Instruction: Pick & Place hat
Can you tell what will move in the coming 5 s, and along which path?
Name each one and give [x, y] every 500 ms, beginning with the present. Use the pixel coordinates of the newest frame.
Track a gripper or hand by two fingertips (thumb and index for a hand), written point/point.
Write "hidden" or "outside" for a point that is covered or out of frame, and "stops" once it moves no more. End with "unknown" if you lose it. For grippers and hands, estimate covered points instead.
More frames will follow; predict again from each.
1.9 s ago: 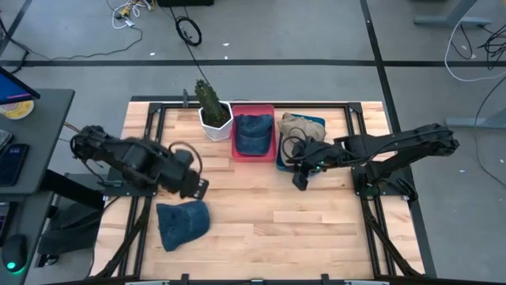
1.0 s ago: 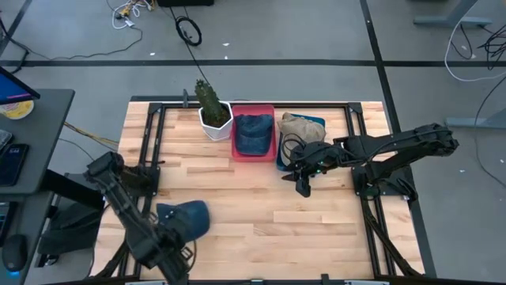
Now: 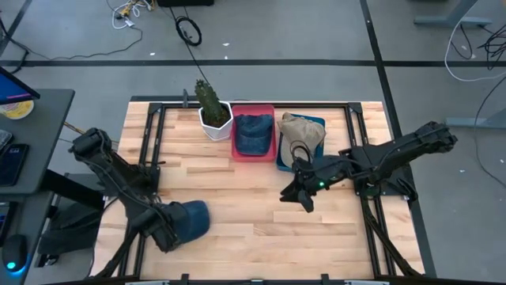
blue denim cap: [183, 224] [183, 224] [183, 224] [183, 224] [187, 222] [193, 220] [197, 213] [208, 206] [225, 192] [244, 169] [252, 153]
robot's left gripper: [163, 219]/[167, 229] [164, 220]/[170, 235] [162, 216]/[167, 232] [166, 218]/[169, 226] [169, 221]/[169, 221] [173, 223]/[173, 223] [186, 214]/[186, 214] [200, 204]/[200, 204] [217, 185]/[217, 185] [232, 160]/[232, 160] [245, 139]/[245, 139]
robot's right gripper: [281, 200]/[281, 194] [281, 201]/[282, 196] [281, 201]/[282, 196] [280, 199]/[281, 194] [280, 199]/[281, 194] [282, 202]/[283, 196] [287, 201]/[288, 194] [298, 194]/[298, 188] [301, 192]/[301, 186] [299, 190]/[300, 184] [296, 185]/[297, 179]

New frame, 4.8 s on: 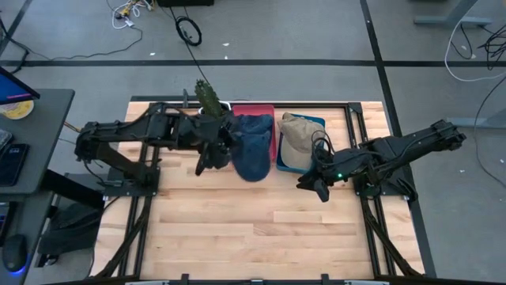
blue denim cap: [250, 156] [257, 146] [261, 139] [256, 138] [254, 133] stops
hand on the left: outside outside outside outside outside outside [203, 283]/[212, 280] [203, 282]/[214, 280] [203, 281]/[216, 280] [203, 280]/[219, 280] [204, 279]/[223, 280]
robot's left gripper: [242, 143]/[242, 143] [251, 137]/[251, 137] [255, 126]/[255, 126] [255, 120]/[255, 120] [252, 113]/[252, 113] [252, 114]/[252, 114] [248, 115]/[248, 115] [249, 119]/[249, 119] [249, 122]/[249, 122] [253, 122]/[253, 122] [251, 114]/[251, 114]
robot's right gripper: [298, 187]/[299, 181] [295, 182]/[296, 176] [296, 181]/[297, 174] [296, 181]/[298, 175] [292, 171]/[294, 165] [289, 163]/[291, 157] stops

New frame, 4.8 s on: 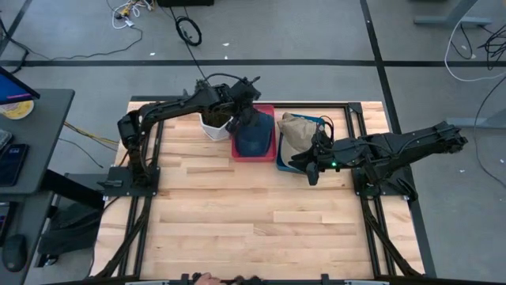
hand on the left: [202, 279]/[220, 280] [206, 278]/[228, 279] [210, 276]/[236, 278] [225, 281]/[237, 277] outside outside outside outside outside outside outside
robot's left gripper: [253, 118]/[253, 118] [253, 118]/[253, 118] [255, 119]/[255, 119] [255, 116]/[254, 119] [255, 117]/[255, 124] [262, 122]/[263, 126] [280, 143]/[280, 143] [283, 156]/[283, 156] [255, 145]/[255, 145] [220, 139]/[220, 139] [197, 138]/[197, 138]
robot's right gripper: [289, 163]/[292, 158] [289, 163]/[292, 158] [289, 163]/[292, 158] [290, 163]/[292, 158] [290, 163]/[293, 158] [307, 153]/[310, 148] [323, 148]/[326, 142] [324, 153]/[326, 147] [311, 165]/[312, 162] [309, 161]/[309, 159] [309, 161]/[310, 159]

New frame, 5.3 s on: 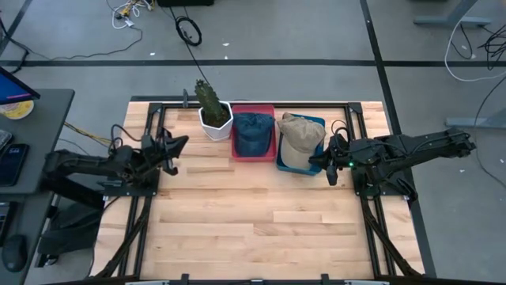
robot's left gripper: [189, 137]/[189, 137] [184, 137]/[184, 137] [185, 140]/[185, 140] [195, 160]/[195, 160] [197, 161]/[197, 161] [198, 169]/[198, 169] stops
robot's right gripper: [309, 161]/[310, 159] [309, 161]/[310, 159] [309, 161]/[310, 159] [309, 161]/[310, 159] [309, 161]/[310, 159] [309, 161]/[310, 159] [308, 161]/[309, 159] [311, 167]/[311, 167] [319, 157]/[319, 157] [336, 152]/[336, 152] [335, 155]/[335, 155]

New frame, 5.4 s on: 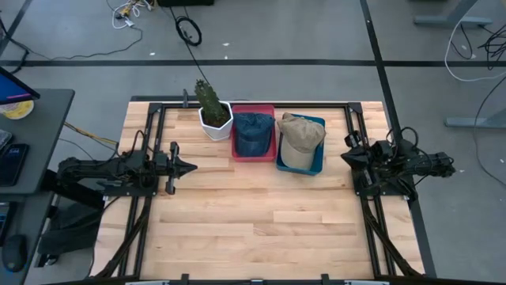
robot's right gripper: [339, 157]/[339, 157] [341, 154]/[341, 154] [320, 166]/[320, 166] [317, 171]/[317, 171] stops

